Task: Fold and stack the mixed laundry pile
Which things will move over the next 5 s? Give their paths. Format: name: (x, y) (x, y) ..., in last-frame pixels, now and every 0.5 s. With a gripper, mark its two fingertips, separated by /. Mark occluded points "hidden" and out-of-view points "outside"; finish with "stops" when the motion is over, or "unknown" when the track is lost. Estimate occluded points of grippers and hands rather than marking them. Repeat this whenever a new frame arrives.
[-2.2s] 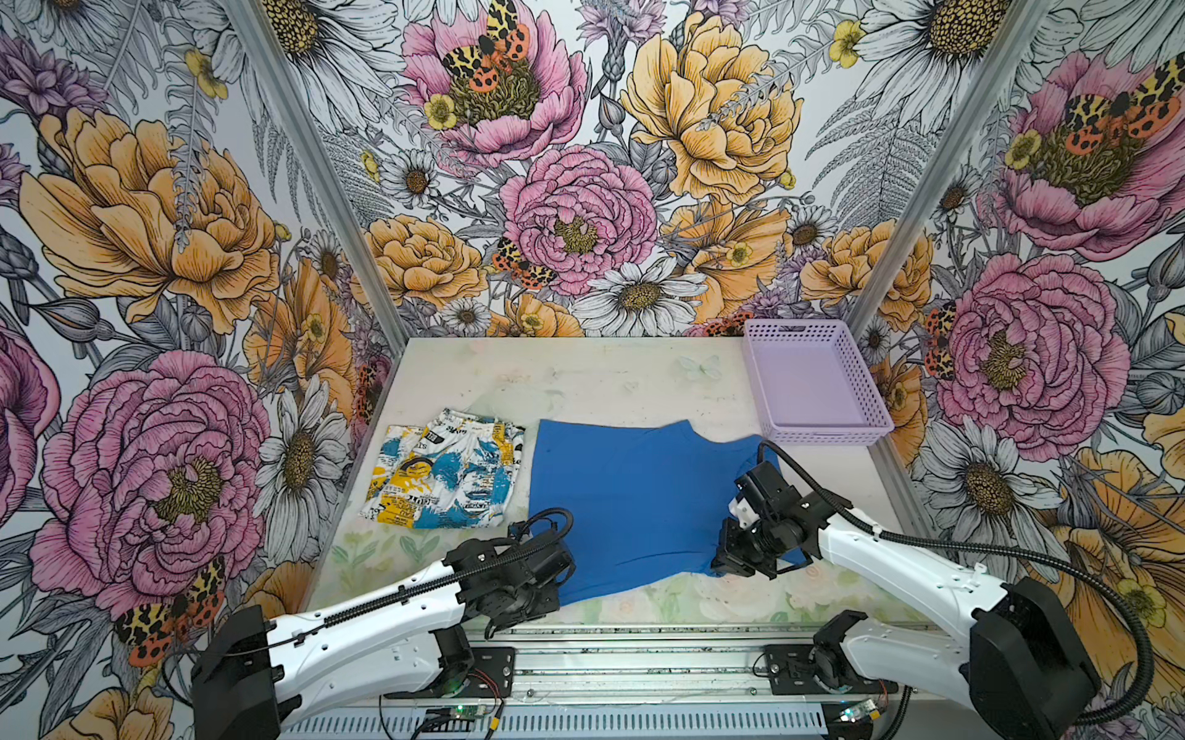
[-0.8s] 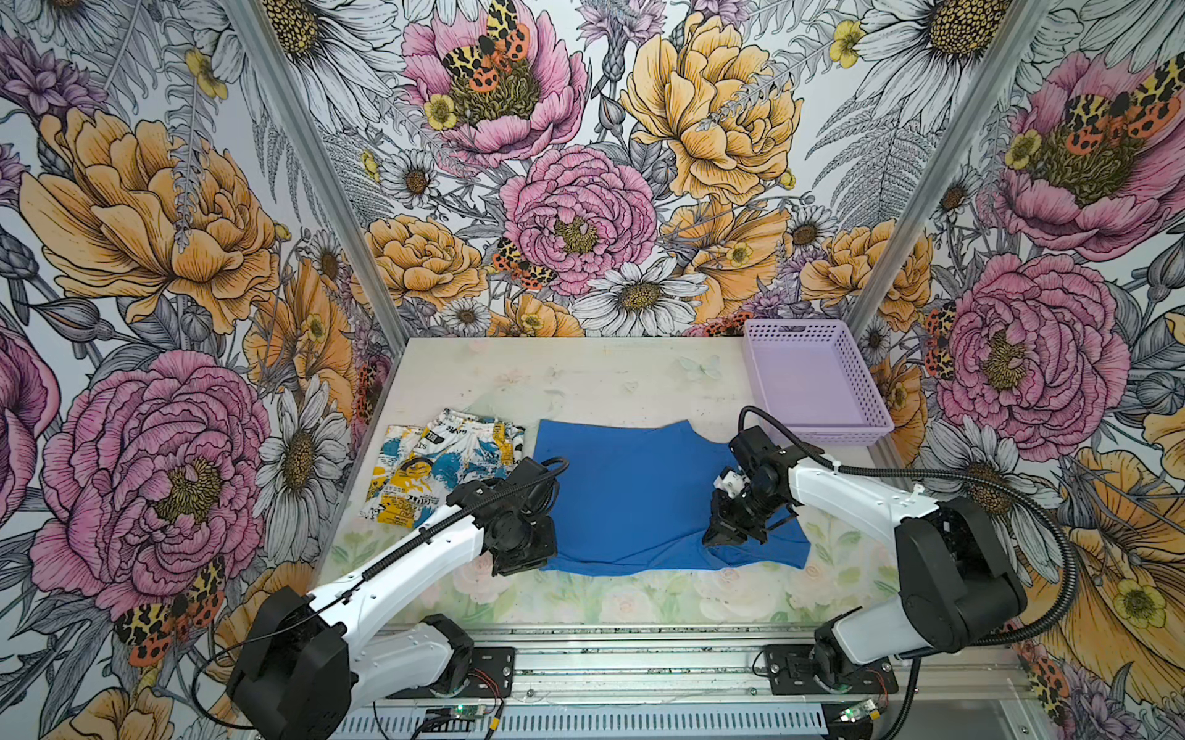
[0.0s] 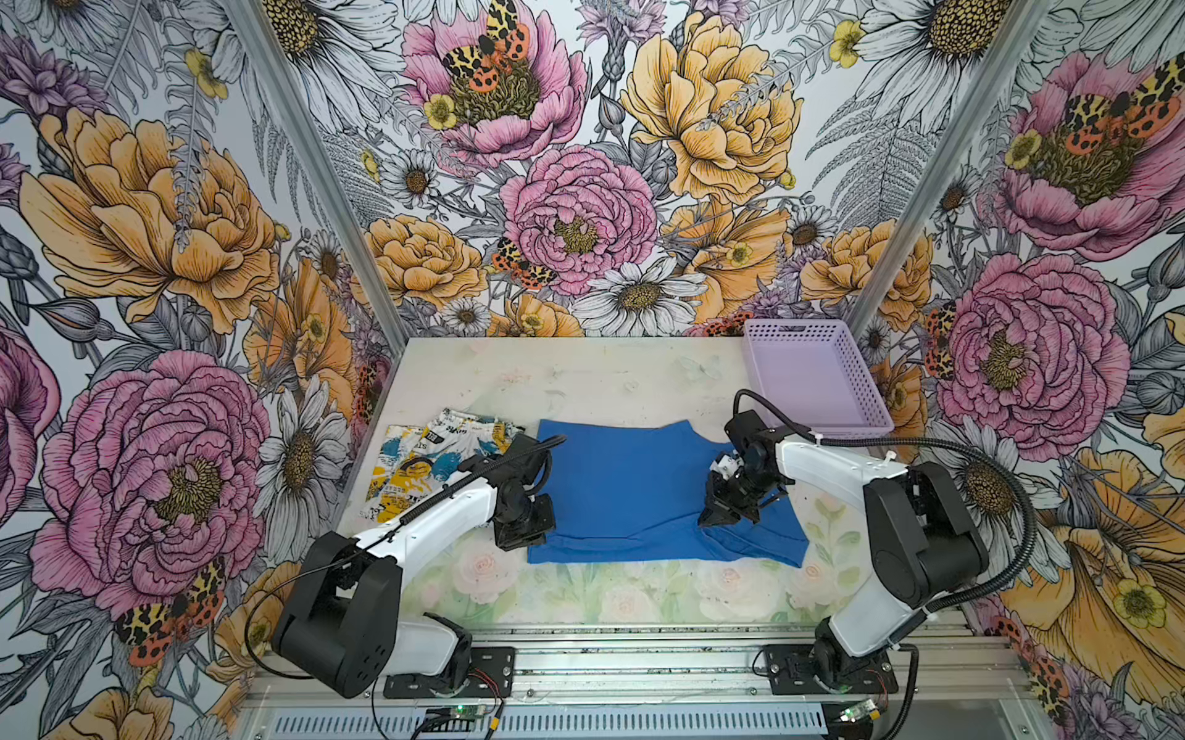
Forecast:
robot's left gripper: (544, 540)/(544, 540) (542, 525)/(542, 525) (541, 523)/(545, 521) (525, 510)/(549, 502) (555, 527)/(576, 522) (548, 539)/(568, 535) (555, 527)/(576, 524) (554, 529)/(575, 526) stops
robot's right gripper: (701, 523)/(701, 523) (701, 518)/(701, 518) (699, 514)/(700, 515) (700, 499)/(712, 505) (686, 522)/(698, 527) (705, 502)/(718, 507) (781, 538)/(799, 552) (792, 550)/(809, 565) (792, 552)/(800, 559) (795, 551)/(796, 551) (792, 531)/(792, 531)

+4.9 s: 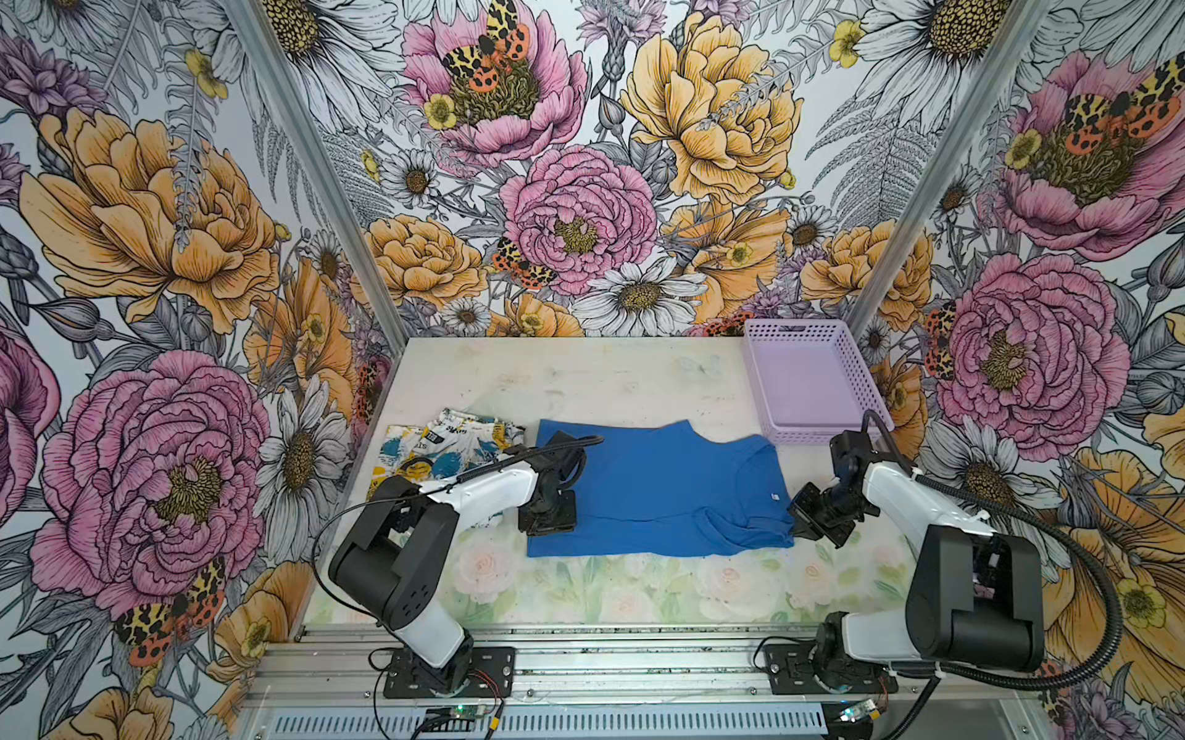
robot's right gripper: (792, 533)/(792, 533) (796, 519)/(807, 530) (779, 548)/(800, 567) (787, 555)/(798, 564) (792, 558)/(793, 559) (795, 543)/(795, 543) (786, 525)/(787, 525) (788, 506)/(803, 518) (782, 510)/(794, 520) (776, 503)/(783, 509) (776, 494)/(790, 506)

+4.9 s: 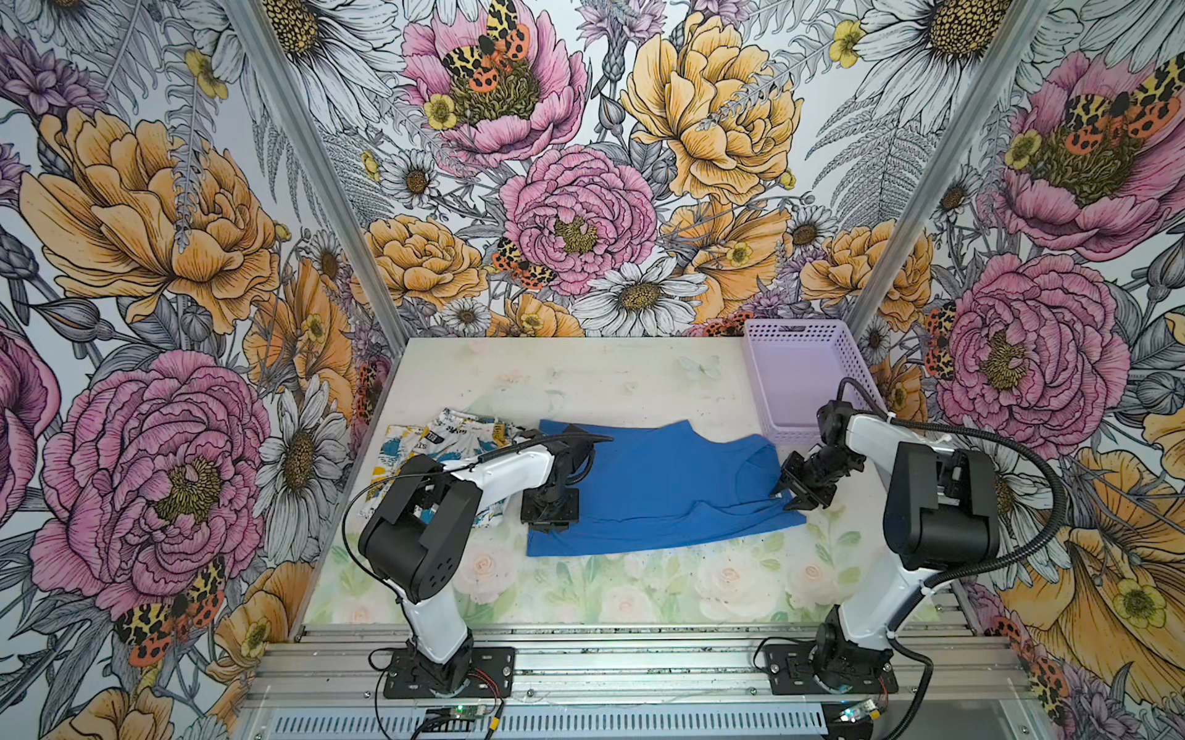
robot's left gripper: (549, 531)/(558, 531) (553, 527)/(569, 528) (563, 520)/(578, 521) (562, 515)/(574, 516) (567, 506)/(591, 508) (583, 513)/(608, 517) (576, 526)/(599, 530) (574, 529)/(597, 532) (637, 490)/(664, 498) (687, 511)/(709, 523) (704, 517)/(713, 522)
robot's right gripper: (772, 496)/(786, 508) (782, 499)/(793, 507) (783, 513)/(792, 519) (783, 514)/(796, 524) (791, 512)/(809, 525) (761, 527)/(767, 529) (740, 529)/(744, 530) (734, 530)/(746, 534) (761, 508)/(776, 517) (783, 517)/(800, 527) (784, 516)/(799, 526)

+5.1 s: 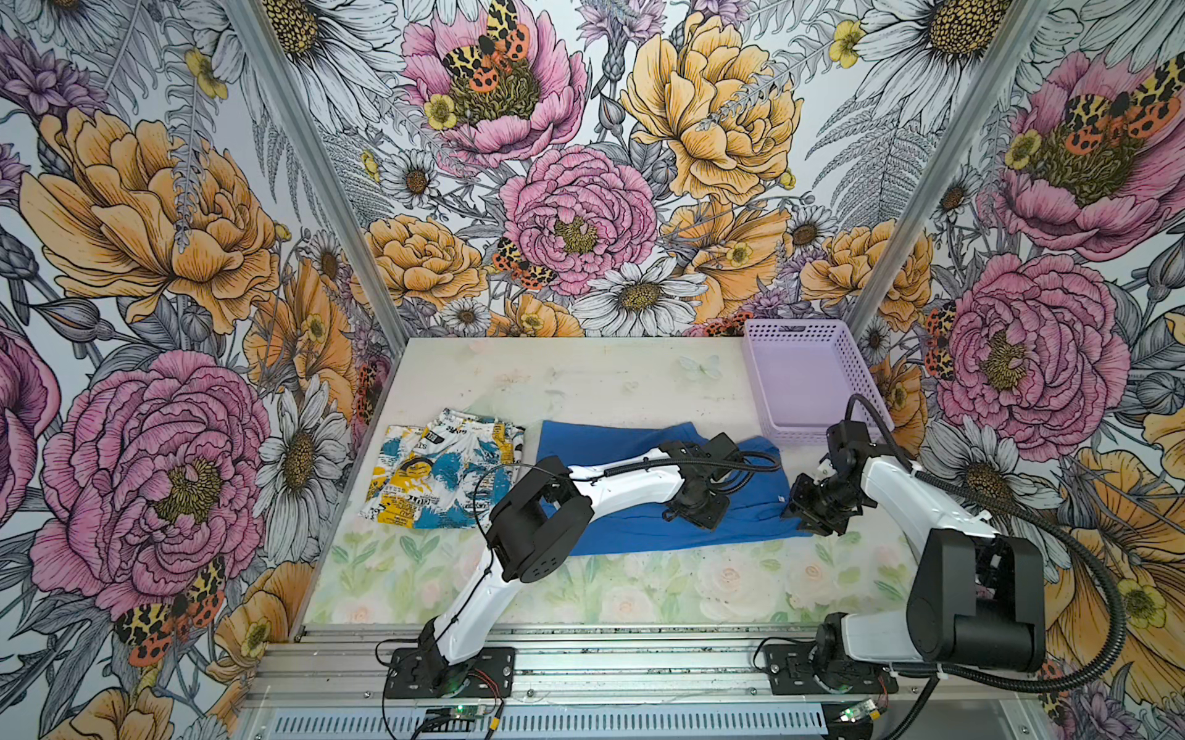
blue tank top: (659, 490) (660, 490) (661, 490) (663, 490) (666, 490) (671, 492) (675, 494) (676, 495) (677, 498) stops
robot's left gripper: (705, 518)/(710, 520) (704, 512)/(704, 512) (706, 508)/(707, 509) (692, 501)/(706, 508) (643, 504)/(668, 512) (592, 527)/(616, 532) (582, 529)/(606, 533) (601, 452)/(624, 453) (585, 466)/(605, 466) (582, 497)/(602, 496) (580, 456)/(604, 453)
robot's right gripper: (782, 516)/(797, 527) (755, 526)/(767, 533) (772, 519)/(783, 527) (782, 515)/(793, 522) (788, 516)/(799, 524) (795, 522)/(808, 530) (800, 529)/(814, 537) (748, 454)/(764, 460) (725, 462)/(739, 466) (729, 488)/(743, 492) (728, 475)/(745, 480)

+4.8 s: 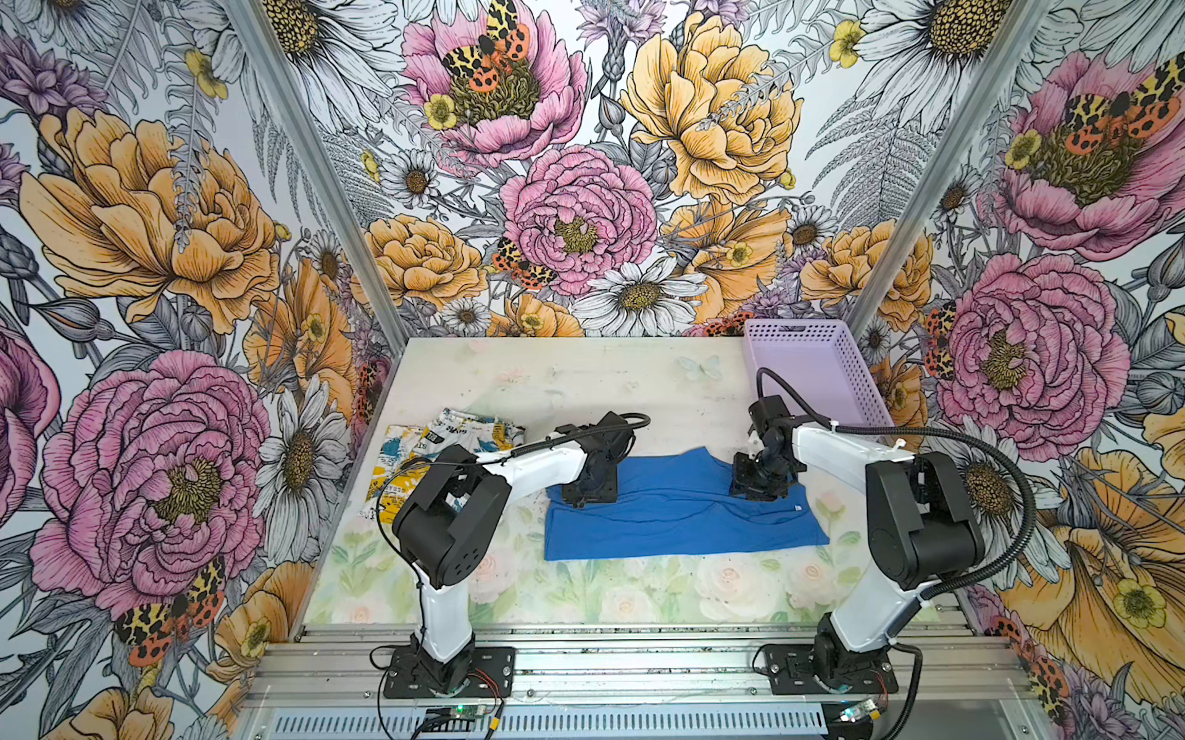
robot's left gripper: (582, 495)/(606, 494) (563, 418)/(583, 415) (549, 445)/(560, 442) (548, 456)/(558, 453) (556, 456)/(556, 456) (555, 456)/(555, 456) (554, 451)/(554, 451) (554, 448)/(555, 448) (555, 448)/(555, 448) (553, 441)/(553, 441) (552, 436)/(552, 436)
robot's right gripper: (731, 492)/(746, 496) (726, 461)/(743, 466) (725, 450)/(741, 456) (727, 451)/(743, 457) (738, 448)/(754, 455) (763, 448)/(778, 454) (705, 435)/(719, 440) (698, 438)/(708, 443) (698, 444)/(701, 446) (705, 436)/(705, 436) (714, 430)/(714, 430)

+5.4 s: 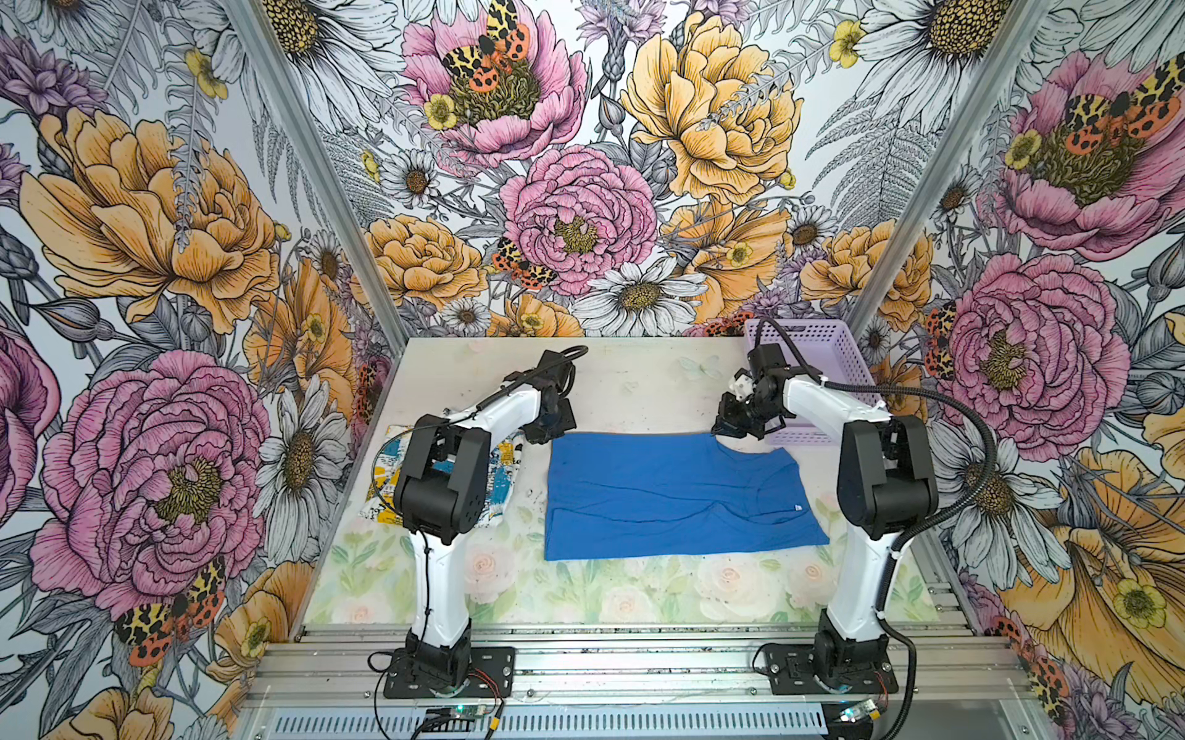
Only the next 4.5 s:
robot's left gripper: (556, 432)/(556, 432) (565, 421)/(565, 421) (556, 444)/(556, 444) (556, 456)/(556, 456) (559, 474)/(559, 474) (561, 479)/(561, 479) (561, 482)/(561, 482) (564, 489)/(564, 488) (561, 496)/(561, 496) (551, 487)/(568, 483)
robot's right gripper: (715, 430)/(715, 430) (715, 413)/(715, 413) (718, 445)/(718, 445) (722, 467)/(722, 467) (725, 478)/(725, 478) (727, 491)/(727, 491) (727, 502)/(727, 502) (728, 499)/(728, 499) (728, 495)/(728, 495) (730, 497)/(738, 501)

